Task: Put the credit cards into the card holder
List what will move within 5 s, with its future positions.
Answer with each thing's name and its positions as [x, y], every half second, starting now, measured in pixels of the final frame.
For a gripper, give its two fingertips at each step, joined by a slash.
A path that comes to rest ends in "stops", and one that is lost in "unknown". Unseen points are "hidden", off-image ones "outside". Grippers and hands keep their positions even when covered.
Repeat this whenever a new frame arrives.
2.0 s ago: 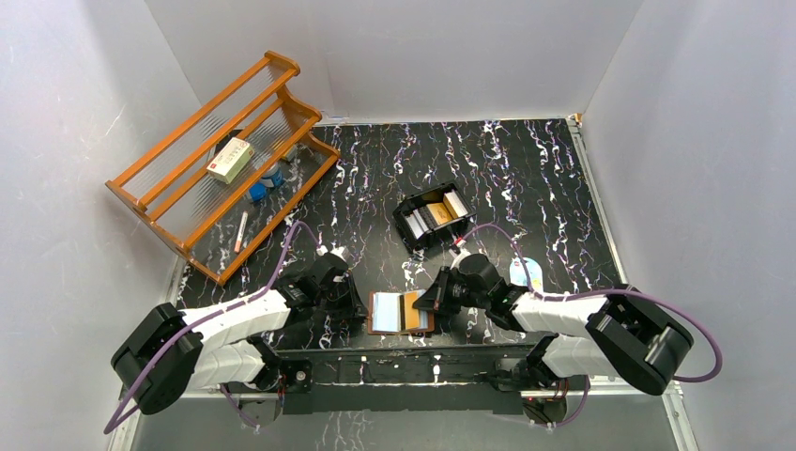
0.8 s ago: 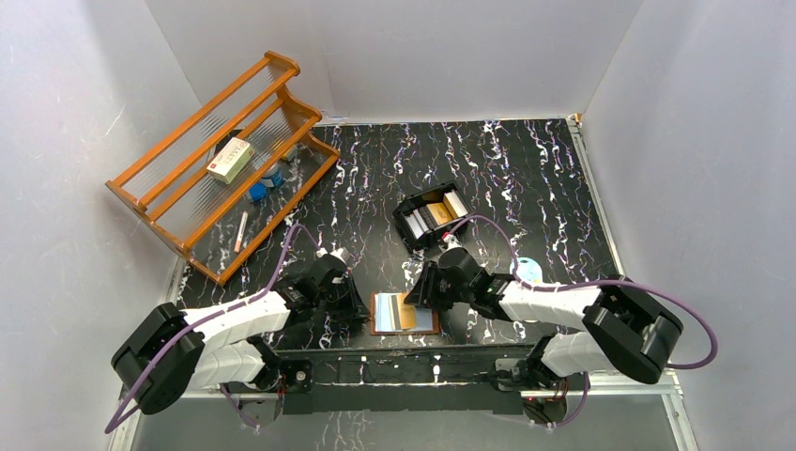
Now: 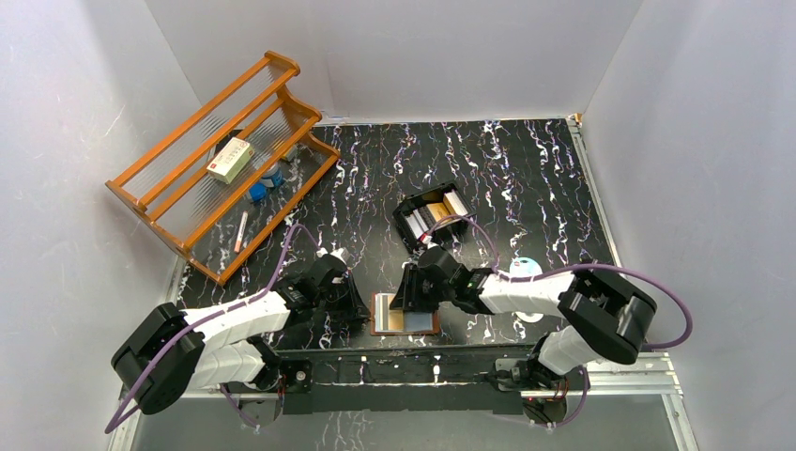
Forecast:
robot's right gripper: [390, 306]/[403, 308] [394, 298]/[413, 298] [411, 215]/[437, 208] [439, 202]/[455, 194] [446, 205]/[459, 197] [452, 202]/[458, 198] [453, 199]/[456, 197] [451, 195]/[451, 195] [442, 191]/[442, 191] [447, 184]/[447, 184] [446, 193]/[446, 193]

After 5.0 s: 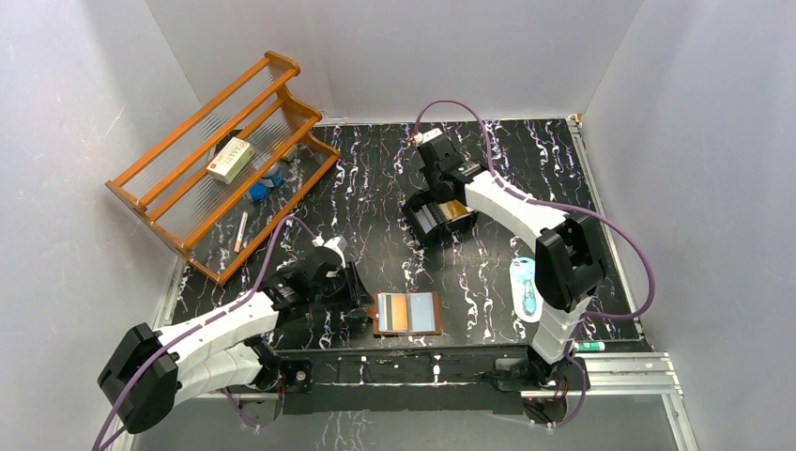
gold card with black stripe: [449, 208] [449, 208] [449, 208] [449, 208] [449, 208] [444, 208] [437, 208] [423, 219] [412, 230] [412, 235] [412, 239]
robot's left gripper: [366, 303]/[373, 301] [366, 300]/[372, 299] [365, 300]/[372, 299] [366, 300]/[373, 298] [366, 300]/[373, 299] [367, 291]/[375, 290] [376, 255]/[386, 254] [393, 235]/[401, 234] stops
robot's right gripper: [446, 192]/[446, 192] [451, 191]/[451, 191] [454, 198]/[454, 198] [454, 191]/[454, 191] [453, 190]/[453, 190] [448, 180]/[448, 180] [437, 198]/[437, 198] [420, 223]/[420, 223] [419, 222]/[419, 222] [419, 228]/[419, 228] [419, 231]/[419, 231]

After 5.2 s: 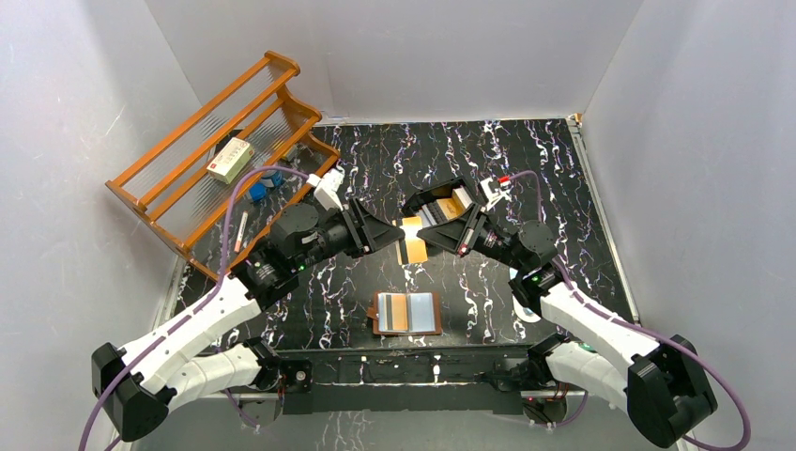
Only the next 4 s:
gold card with black stripe: [412, 240] [407, 250] [403, 274] [399, 302] [397, 311] [397, 311] [399, 312] [402, 313] [405, 313]
robot's left gripper: [394, 233]/[402, 231] [402, 237]/[402, 237] [393, 285]/[393, 285] [397, 298]/[397, 298] [395, 304]/[395, 304] [394, 304]/[394, 304] [399, 306]/[399, 306] [392, 305]/[395, 304] [399, 301]/[399, 301]
robot's right gripper: [418, 231]/[418, 231] [417, 237]/[419, 241] [426, 282]/[436, 286] [429, 308]/[434, 309] [427, 309]/[430, 309] [426, 308]/[429, 309] [424, 308]/[426, 308] [426, 310]/[429, 310] [427, 313]/[429, 314]

